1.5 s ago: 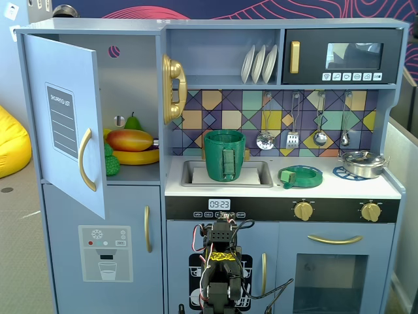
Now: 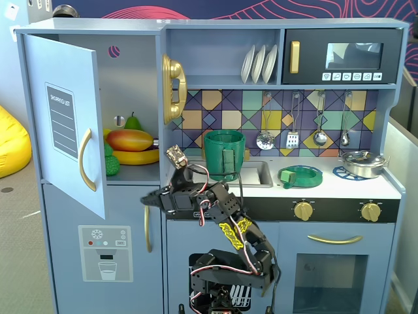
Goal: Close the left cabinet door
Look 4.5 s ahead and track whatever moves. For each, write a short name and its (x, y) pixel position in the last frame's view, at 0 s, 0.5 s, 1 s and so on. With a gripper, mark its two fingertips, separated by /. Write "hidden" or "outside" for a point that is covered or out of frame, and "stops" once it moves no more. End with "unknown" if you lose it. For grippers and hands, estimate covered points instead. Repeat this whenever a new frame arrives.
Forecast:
blue cabinet door with shopping list: (66, 122) (66, 122) (66, 122) (69, 121) (79, 118) (92, 112) stops
gripper: (143, 198)/(143, 198) (110, 177)/(110, 177) (64, 177)/(64, 177) (57, 172)/(57, 172) (86, 157)/(86, 157) (126, 144)/(125, 144) (138, 141)/(138, 141) (161, 152)/(161, 152) (216, 210)/(216, 210) (231, 258)/(230, 258)

